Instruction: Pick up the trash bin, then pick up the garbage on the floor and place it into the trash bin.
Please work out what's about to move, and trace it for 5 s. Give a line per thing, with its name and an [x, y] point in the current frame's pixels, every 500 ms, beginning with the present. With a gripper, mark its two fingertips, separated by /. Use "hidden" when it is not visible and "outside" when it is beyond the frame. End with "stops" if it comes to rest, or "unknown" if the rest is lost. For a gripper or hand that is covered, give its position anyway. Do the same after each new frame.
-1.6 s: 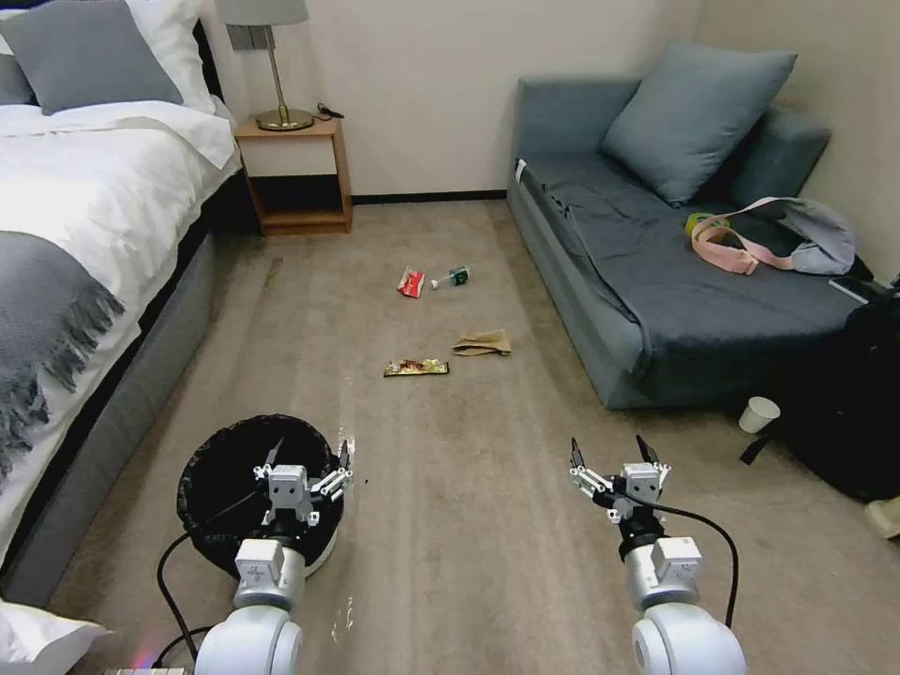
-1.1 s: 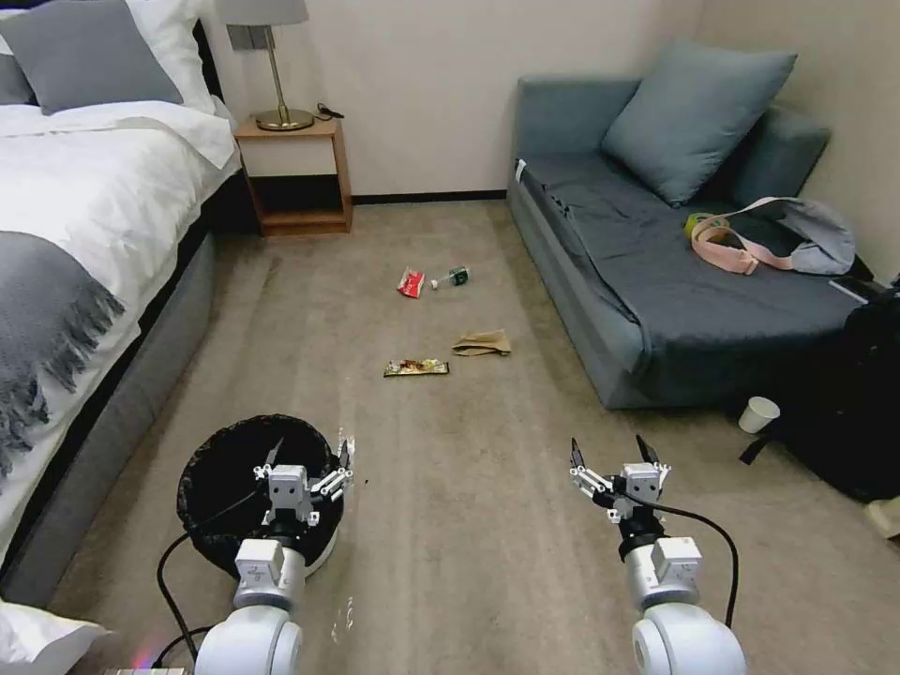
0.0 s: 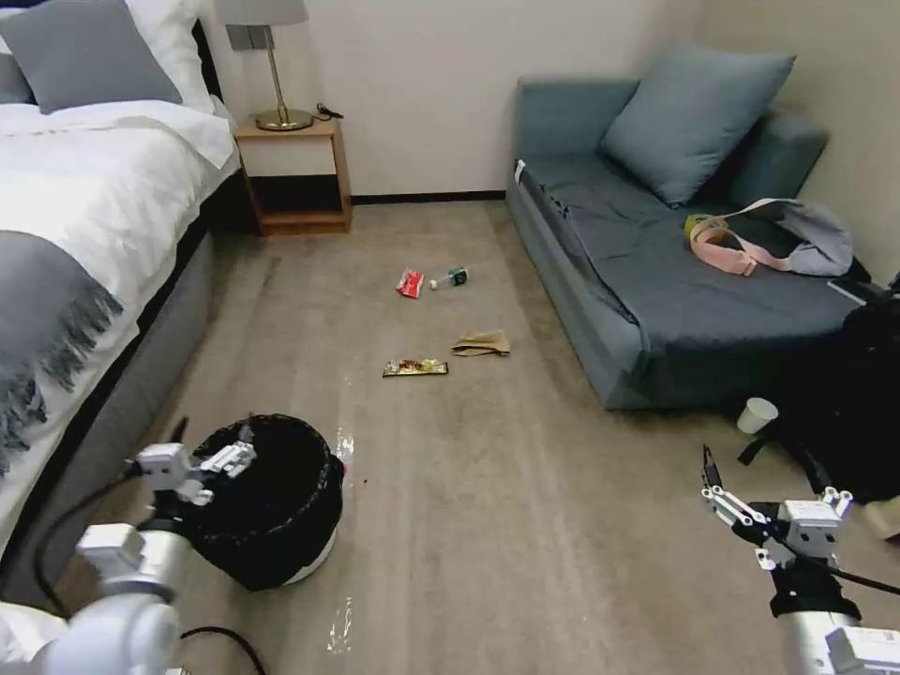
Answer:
trash bin with black liner: [263, 502] [263, 502] [263, 502] [263, 502] [262, 503] [270, 506] [272, 496] [273, 478] [269, 465] [263, 463] [256, 461]
robot's left gripper: [189, 426]/[255, 421] [130, 440]/[198, 431] [161, 467]/[222, 454] [158, 487]/[216, 472] [183, 498]/[209, 490] [201, 495]/[205, 494] [202, 475]/[205, 474] [207, 457]/[209, 456] [199, 449]/[201, 448] [192, 449]/[194, 448] [186, 446]/[188, 445]
robot's right gripper: [803, 455]/[708, 454] [774, 446]/[686, 450] [772, 450]/[684, 454] [768, 455]/[681, 460] [772, 463]/[686, 466] [774, 460]/[686, 462] [754, 456]/[669, 465] [724, 465]/[646, 481] [707, 467]/[632, 485] [702, 469]/[627, 488] [699, 468]/[624, 486]

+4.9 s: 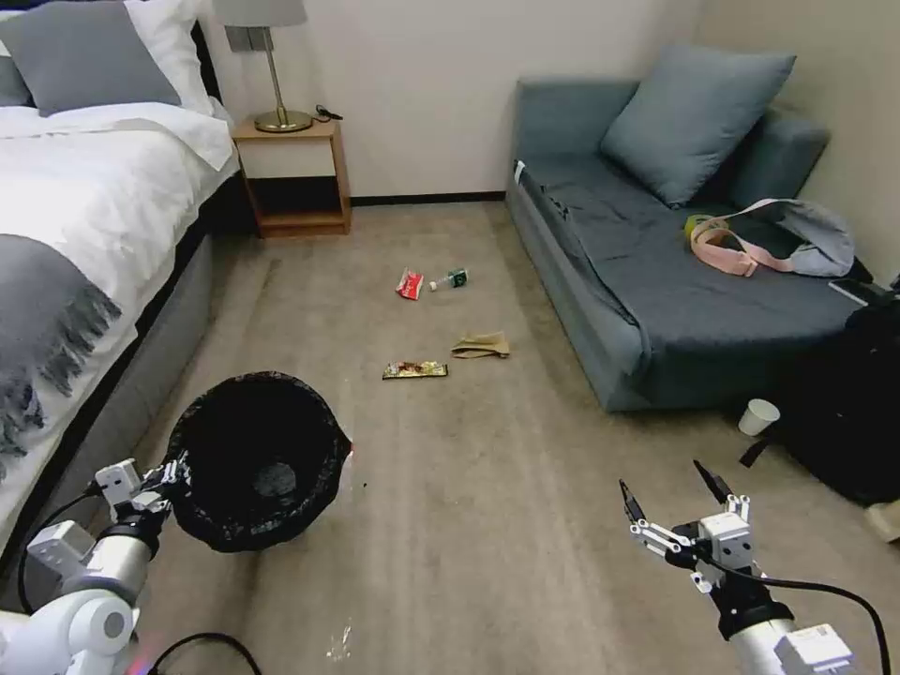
trash bin with black liner: [257, 461] [251, 459] [244, 458] [240, 458] [243, 456] [248, 447] [252, 435] [254, 436] [249, 442] [241, 444] [240, 446]
brown paper bag: [481, 346] [485, 400] [489, 455] [495, 516] [498, 537] stops
gold snack wrapper: [415, 370] [408, 431] [402, 493] [398, 561] [397, 584] stops
robot's left gripper: [186, 446]/[189, 445] [180, 442]/[183, 441] [172, 441]/[174, 440] [170, 443]/[173, 442] [168, 438]/[171, 437] [168, 429]/[171, 428] [178, 412]/[181, 411] [184, 415]/[187, 415] [178, 420]/[181, 419] [167, 424]/[170, 423] [169, 425]/[172, 424]
robot's right gripper: [699, 468]/[624, 487] [700, 467]/[625, 485] [697, 467]/[622, 486] [690, 463]/[617, 482] [680, 442]/[616, 467] [630, 425]/[588, 461] [508, 461]/[492, 501] [502, 490]/[493, 524] [502, 500]/[492, 534] [481, 521]/[472, 558] [486, 528]/[480, 551]

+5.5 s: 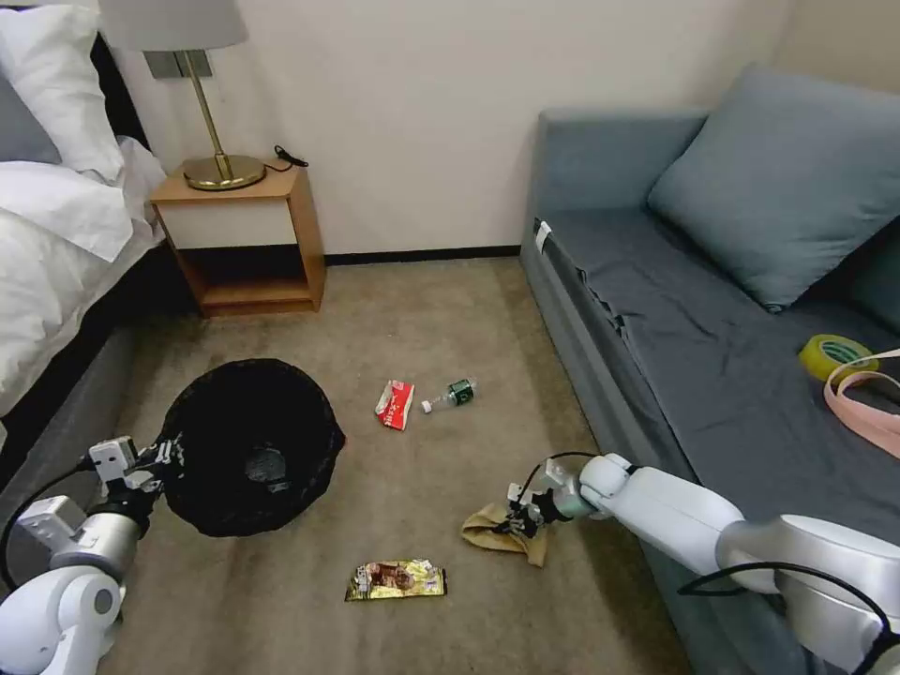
trash bin with black liner: [252, 447] [266, 456] [284, 461] [298, 464] [291, 463] [278, 456] [271, 457] [277, 457] [276, 458] stops
brown paper bag: [505, 533] [484, 432] [388, 318] [225, 367] [233, 426] [249, 425] [259, 418] [264, 418] [256, 397] [273, 445] [281, 483]
robot's left gripper: [181, 426]/[184, 425] [197, 435]/[200, 434] [215, 438]/[218, 437] [231, 440]/[234, 439] [223, 442]/[226, 442] [210, 435]/[213, 434] [204, 438]/[207, 437] [207, 439]/[210, 438] [206, 439]/[209, 438] [207, 441]/[209, 440] [199, 440]/[201, 439]
robot's right gripper: [498, 529]/[497, 530] [481, 423]/[481, 424] [409, 296]/[409, 296] [236, 354]/[236, 354] [234, 421]/[234, 421] [258, 409]/[243, 445] [263, 399]/[246, 466] [261, 395]/[254, 463] [255, 370]/[272, 429] [250, 376]/[281, 427] [287, 338]/[299, 400]

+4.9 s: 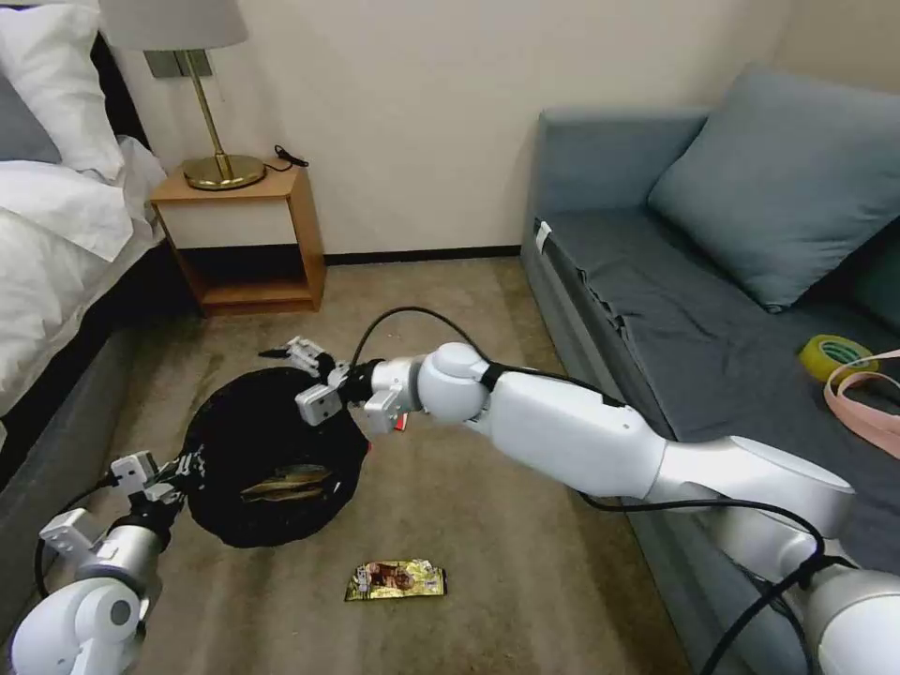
trash bin with black liner: [274, 457] [250, 454] [226, 454] [196, 451] [189, 449] [188, 453] [193, 456] [199, 459] stops
brown paper bag: [287, 484] [259, 482] [233, 484] [205, 480] [197, 477] [198, 482] [203, 485] [208, 487] stops
robot's left gripper: [204, 440]/[206, 439] [176, 435]/[179, 434] [156, 430]/[159, 429] [114, 427]/[118, 426] [110, 425]/[113, 424] [109, 432]/[112, 431] [121, 434]/[124, 433] [122, 435]/[126, 434] stops
robot's right gripper: [266, 353]/[287, 411] [382, 331]/[375, 393] [424, 443]/[407, 499] [429, 520]/[415, 572] [424, 558]/[410, 608] [417, 558]/[402, 607] [420, 558]/[404, 607] [423, 551]/[409, 600] [426, 554]/[413, 597] [420, 563]/[412, 591] [420, 560]/[412, 588]

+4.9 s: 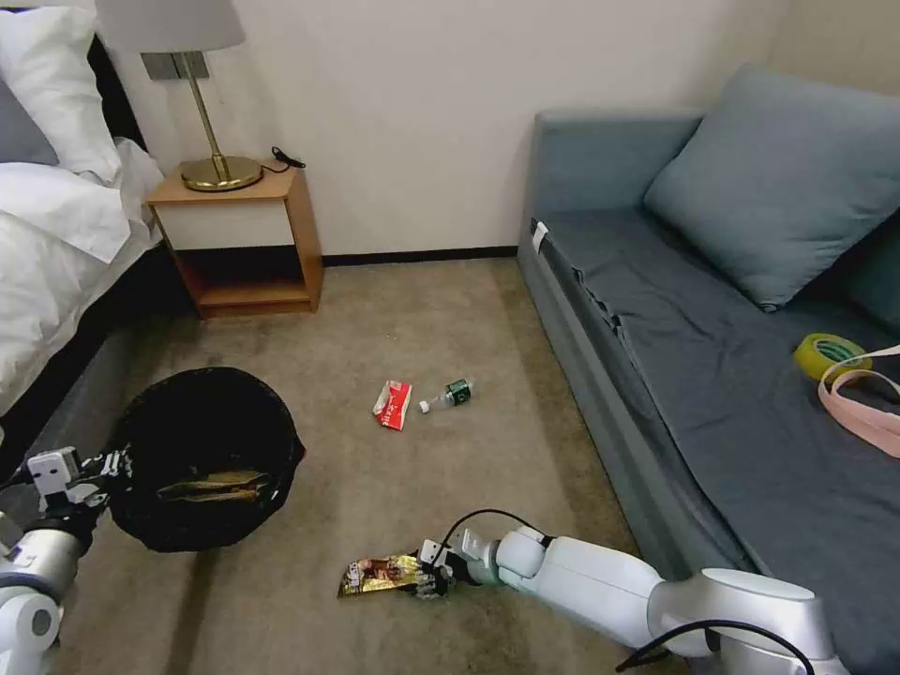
trash bin with black liner: [204, 460] [204, 460] [205, 458] [207, 456] [215, 455] [231, 460] [253, 465] [257, 471] [258, 467] [259, 464] [260, 460]
brown paper bag: [214, 488] [214, 488] [215, 486] [218, 483] [225, 483] [242, 487] [263, 491] [269, 496] [269, 492] [270, 488] [270, 484]
gold snack wrapper: [388, 574] [388, 574] [390, 543] [393, 507] [403, 429] [375, 352] [276, 377] [231, 436] [245, 454] [259, 472] [273, 491]
robot's left gripper: [129, 436]/[132, 435] [129, 435]/[132, 435] [131, 435]/[134, 434] [132, 432]/[135, 431] [138, 433]/[141, 432] [156, 437]/[159, 436] [180, 442]/[183, 441] [188, 449]/[190, 448] [193, 447]/[195, 446] [193, 448]/[196, 447] [186, 440]/[188, 439]
robot's right gripper: [420, 561]/[412, 589] [420, 558]/[411, 586] [419, 546]/[416, 553] [417, 527]/[417, 528] [425, 454]/[425, 454] [417, 353]/[417, 353] [316, 417]/[316, 417] [280, 461]/[280, 461] [283, 470]/[283, 471] [293, 447]/[285, 484] [389, 322]/[360, 377]

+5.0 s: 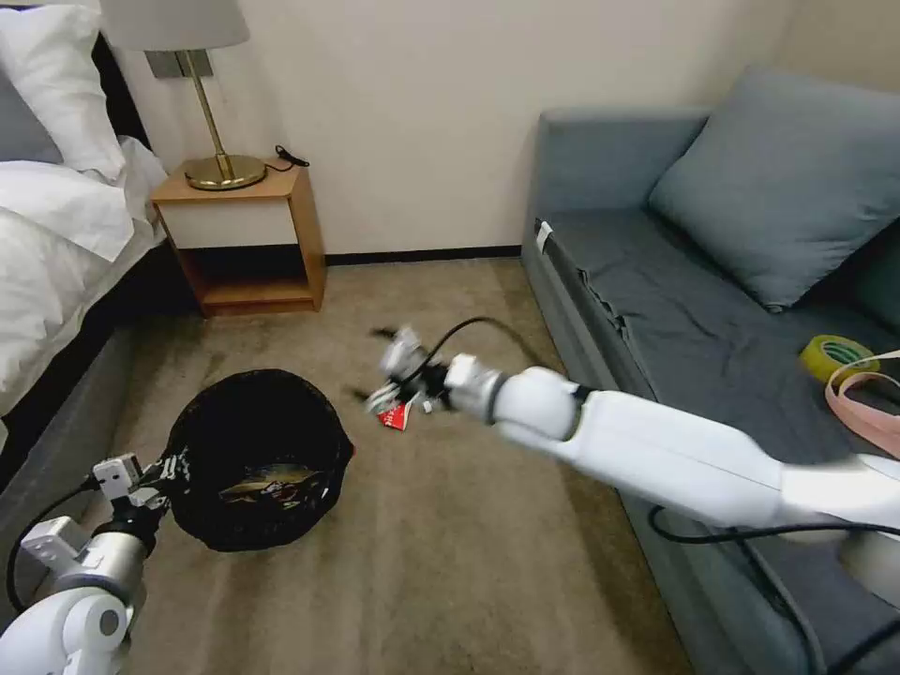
trash bin with black liner: [260, 460] [255, 456] [240, 458] [225, 454] [220, 452] [213, 451] [203, 450] [192, 447] stops
brown paper bag: [270, 484] [264, 481] [250, 485] [236, 481] [231, 479] [225, 478] [217, 477] [204, 475] [198, 474] stops
gold snack wrapper: [273, 491] [269, 487] [255, 491] [240, 487] [235, 485] [229, 483] [221, 483] [209, 480] stops
robot's left gripper: [186, 440]/[188, 439] [180, 438]/[183, 437] [164, 441]/[167, 440] [148, 437]/[152, 436] [146, 435]/[149, 434] [132, 435]/[135, 434] [122, 436]/[125, 435] [111, 433]/[114, 432] [103, 431]/[106, 430] stops
robot's right gripper: [389, 322]/[360, 377] [570, 300]/[514, 329] [656, 349]/[587, 368] [661, 369]/[590, 388] [653, 378]/[584, 396] [645, 376]/[577, 396] [643, 373]/[576, 394] [639, 374]/[572, 395] stops

